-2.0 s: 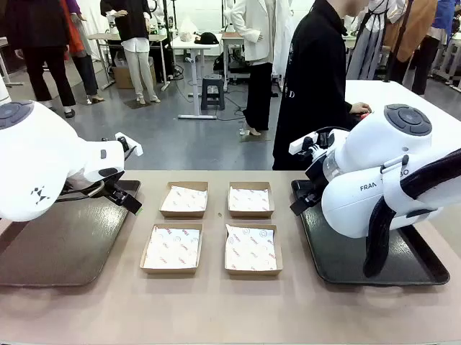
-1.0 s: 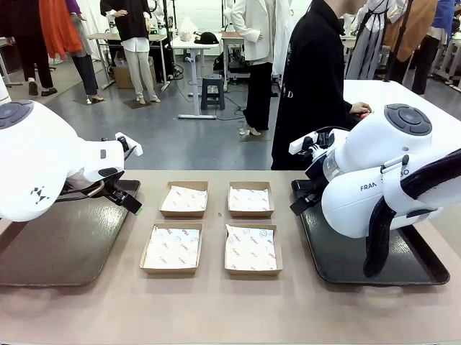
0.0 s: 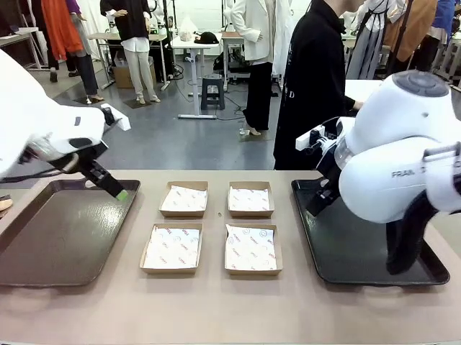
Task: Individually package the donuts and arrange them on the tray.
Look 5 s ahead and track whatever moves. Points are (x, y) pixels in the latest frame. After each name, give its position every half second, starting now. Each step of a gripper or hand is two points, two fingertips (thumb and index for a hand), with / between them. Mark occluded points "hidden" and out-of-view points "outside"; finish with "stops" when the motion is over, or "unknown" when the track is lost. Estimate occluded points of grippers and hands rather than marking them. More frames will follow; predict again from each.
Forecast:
red glazed donut: hidden hidden (349, 107) (333, 109) (301, 109) (268, 109) (247, 114) (238, 124) (237, 131) (232, 132) (227, 134)
dark donut with white and purple sprinkles: hidden hidden hidden (322, 112) (283, 110) (245, 107) (220, 110) (210, 119) (205, 127) (199, 130) (192, 132)
chocolate sprinkled donut: hidden hidden hidden hidden hidden (229, 117) (215, 121) (199, 132) (195, 142) (190, 146) (185, 149)
yellow glazed donut: hidden hidden hidden (352, 113) (313, 115) (275, 117) (246, 123) (234, 136) (234, 145) (232, 148) (229, 150)
small black serving tray: hidden hidden hidden (342, 119) (301, 119) (261, 119) (233, 123) (220, 135) (217, 143) (213, 146) (209, 149)
hand on the left: outside outside outside (324, 123)/(319, 129) (276, 118)/(270, 125) (227, 113)/(221, 120) (196, 114)/(190, 120) (182, 123)/(175, 125) (176, 133)/(167, 134) (168, 137)/(159, 139) (160, 141)/(151, 143)
hand on the right: outside outside outside outside outside (279, 119)/(287, 122) (270, 125)/(277, 129) (263, 137)/(271, 141) (266, 143)/(274, 147) (264, 144)/(272, 148) (261, 145)/(270, 148)
robot's left gripper: (123, 197)/(100, 178) (80, 203)/(59, 180) (78, 205)/(57, 181) (85, 187)/(67, 187) (48, 150)/(47, 177) (3, 164)/(10, 193) outside stops
robot's right gripper: (335, 195)/(311, 214) (357, 189)/(328, 212) (358, 190)/(328, 213) (357, 182)/(338, 178) (374, 195)/(383, 165) (397, 220)/(407, 188) stops

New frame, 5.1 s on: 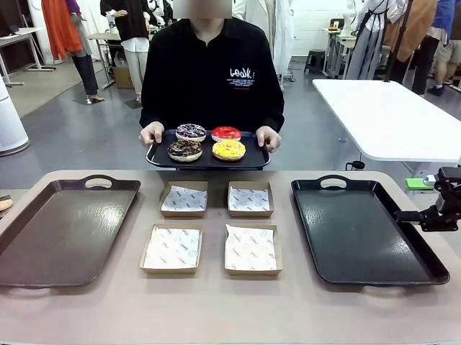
red glazed donut: (226, 134) (231, 129) (238, 124) stops
dark donut with white and purple sprinkles: (191, 133) (197, 127) (206, 122) stops
chocolate sprinkled donut: (184, 150) (192, 144) (201, 138) (206, 135) stops
yellow glazed donut: (228, 150) (234, 144) (240, 139) (244, 136) stops
small black serving tray: (208, 149) (215, 143) (222, 137) (227, 135) stops
hand on the left: (158, 142)/(150, 144) (167, 136)/(159, 138) (177, 130)/(169, 132) (181, 128)/(174, 130) stops
hand on the right: (261, 145)/(269, 148) (264, 139)/(272, 142) (269, 134)/(277, 138) (271, 132)/(279, 136) (271, 131)/(280, 135) (270, 131)/(280, 135) (268, 132)/(279, 136) (267, 133)/(277, 137) stops
robot's right gripper: (397, 217)/(406, 186) (397, 217)/(406, 186) (397, 217)/(406, 186) (397, 217)/(406, 186) (389, 211)/(392, 180) (354, 169)/(338, 138) (326, 166)/(301, 143) (296, 176)/(267, 163) (293, 187)/(264, 179) stops

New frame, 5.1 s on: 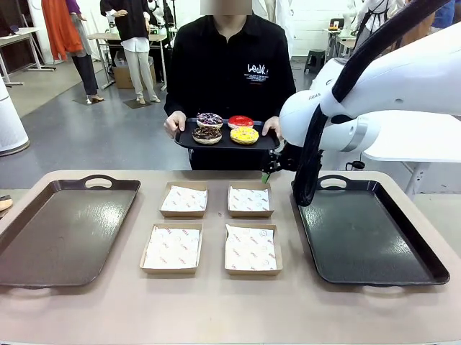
paper-lined cardboard box: (251, 199) (251, 199) (251, 199) (251, 199) (253, 200) (255, 194) (254, 185) (253, 159) (252, 146) stops
red glazed donut: (241, 123) (240, 123) (238, 124) (237, 124) (237, 123) (236, 122) (235, 122) (236, 122) (235, 127) (233, 122) (232, 113)
chocolate sprinkled donut: (207, 135) (206, 136) (205, 137) (204, 137) (203, 137) (202, 136) (200, 136) (201, 137) (201, 144) (202, 144) (205, 144)
yellow glazed donut: (244, 136) (243, 136) (242, 137) (241, 137) (241, 137) (239, 136) (237, 135) (238, 136) (237, 142) hidden hidden
hand on the left: (182, 131)/(175, 133) (181, 132)/(174, 134) (180, 133)/(173, 135) (180, 133)/(172, 135) (179, 133)/(172, 135) (178, 132)/(171, 134) (177, 131)/(170, 133) (185, 128)/(181, 129) (217, 123)/(226, 120) (222, 127)/(231, 127) (216, 123)/(227, 121)
robot's right gripper: (294, 187)/(265, 180) (287, 185)/(258, 182) (283, 195)/(258, 193) (279, 197)/(262, 196) (274, 198)/(272, 198) (275, 198)/(275, 197) (277, 183)/(276, 183) (275, 149)/(274, 149) (275, 138)/(275, 138) stops

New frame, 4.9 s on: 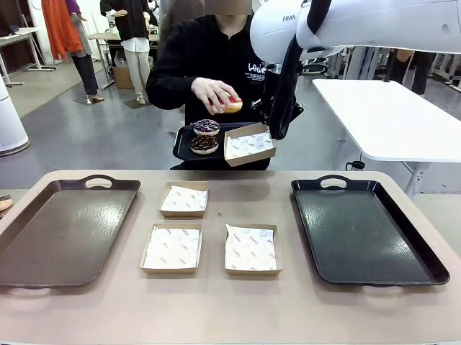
paper-lined cardboard box: (250, 144) (250, 145) (251, 147) (253, 147) (279, 154) (306, 161) (333, 168) (333, 167) (333, 167) (333, 167) (338, 174)
red glazed donut: (228, 103) (243, 137) (247, 148) (248, 148) (274, 156) (301, 163) (328, 171) (327, 170) (327, 170) (327, 170) (332, 178)
dark donut with white and purple sprinkles: (207, 128) (206, 128) (203, 130) (198, 132) (200, 131) (201, 129) (203, 128) (211, 126) stops
chocolate sprinkled donut: (204, 144) (206, 144) (203, 146) (194, 148) (196, 146) (198, 144) (200, 142) (209, 141) stops
yellow glazed donut: hidden hidden hidden (231, 145) (234, 143) (236, 141) (238, 139) (246, 139) stops
small black serving tray: (223, 142) (225, 142) (222, 144) (214, 146) (217, 144) (219, 143) (222, 141) (230, 140) stops
hand on the left: (212, 114)/(223, 111) (221, 142)/(236, 141) (209, 144)/(221, 144) (168, 138)/(162, 147) (171, 137)/(164, 144) (174, 135)/(167, 142) (177, 134)/(169, 139) (187, 132)/(178, 138) stops
robot's left gripper: outside outside outside outside (48, 139)/(40, 171) (123, 131)/(99, 153) (160, 155)/(129, 165) (163, 167)/(133, 169) (174, 178)/(146, 179) stops
robot's right gripper: (273, 137)/(273, 137) (273, 137)/(273, 137) (273, 137)/(273, 137) (276, 138)/(275, 138) (334, 141)/(333, 141) (356, 150)/(355, 150) (354, 161)/(353, 161) stops

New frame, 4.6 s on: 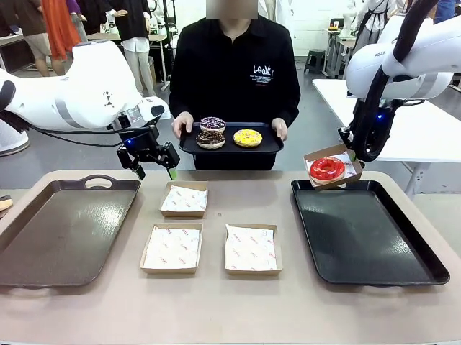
paper-lined cardboard box: (333, 167) (339, 176) (346, 187) (349, 196) (346, 199) (345, 198) stops
red glazed donut: (327, 170) (333, 180) (339, 190) (343, 200) (340, 202) (338, 201) stops
robot's left gripper: (173, 178)/(144, 178) (175, 178)/(146, 181) (176, 175)/(147, 181) (182, 179)/(153, 185) (180, 181)/(152, 185) (177, 187)/(148, 187) (176, 190)/(148, 188) (175, 191)/(147, 189) (174, 194)/(150, 192) (166, 196)/(162, 196) (167, 198)/(162, 198)
robot's right gripper: (353, 160)/(353, 160) (354, 164)/(354, 164) (367, 180)/(366, 180) (369, 189)/(368, 189) (365, 193)/(365, 193) (363, 193)/(363, 193) (364, 194)/(363, 194) (361, 191)/(361, 191) (368, 191)/(353, 189) (368, 191)/(353, 189) (376, 189)/(347, 185)

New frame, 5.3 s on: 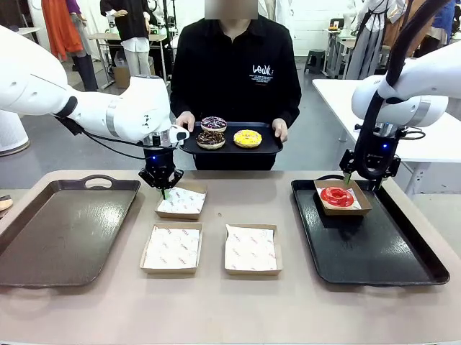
paper-lined cardboard box: (181, 201) (186, 192) (183, 167) (187, 160) stops
dark donut with white and purple sprinkles: (213, 125) (212, 125) (212, 124) (212, 125) (210, 123) (202, 116) (199, 133) (196, 150) (193, 164) stops
chocolate sprinkled donut: (210, 140) (209, 140) (209, 140) (210, 142) (210, 143) (208, 142) (208, 142) (207, 142) (205, 142) (198, 143) (198, 143)
yellow glazed donut: (247, 139) (246, 139) (246, 140) (246, 142) (246, 143) (244, 142) (244, 142) (244, 142) (242, 142) (234, 143) (234, 142)
small black serving tray: (231, 139) (230, 140) (230, 140) (230, 142) (229, 142) (228, 141) (227, 141) (227, 141) (225, 142) (218, 143) (218, 143)
hand on the left: (191, 132)/(181, 137) (189, 132)/(180, 137) (191, 126)/(178, 128) (203, 130)/(218, 130) (200, 130)/(216, 131) (189, 118)/(200, 120) (185, 122)/(190, 125) (180, 127)/(180, 130) (176, 130)/(171, 135) (173, 132)/(169, 137) (172, 132)/(168, 137)
hand on the right: (277, 136)/(283, 141) (277, 138)/(283, 142) (277, 139)/(283, 143) (277, 140)/(283, 144) (276, 141)/(283, 144) (275, 140)/(281, 144) (275, 140)/(280, 144) (274, 140)/(280, 144) (272, 140)/(278, 144) (264, 142)/(271, 146) (264, 141)/(271, 145)
robot's left gripper: (165, 198)/(165, 198) (167, 188)/(167, 188) (164, 160)/(164, 160) (168, 152)/(168, 152) stops
robot's right gripper: (376, 188)/(347, 184) (385, 177)/(357, 167) (432, 165)/(422, 138) (447, 193)/(446, 162) (454, 205)/(455, 174) (453, 207)/(455, 175) (453, 207)/(455, 175) (454, 207)/(455, 175) (454, 207)/(455, 175) (454, 207)/(455, 175) (449, 201)/(448, 171)

